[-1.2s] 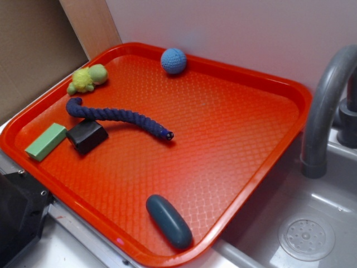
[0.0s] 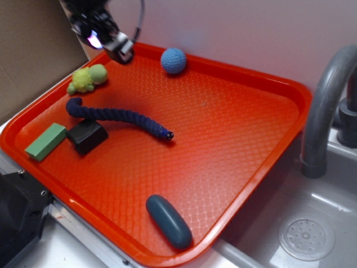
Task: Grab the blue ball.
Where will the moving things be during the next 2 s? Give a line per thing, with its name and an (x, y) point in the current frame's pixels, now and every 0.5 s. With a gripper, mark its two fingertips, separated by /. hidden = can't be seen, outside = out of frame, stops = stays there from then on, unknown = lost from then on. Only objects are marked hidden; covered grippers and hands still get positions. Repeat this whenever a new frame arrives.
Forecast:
black robot gripper: (126, 60)/(89, 44) (163, 70)/(126, 54) (185, 74)/(150, 59) (184, 70)/(153, 57) (182, 65)/(157, 55)

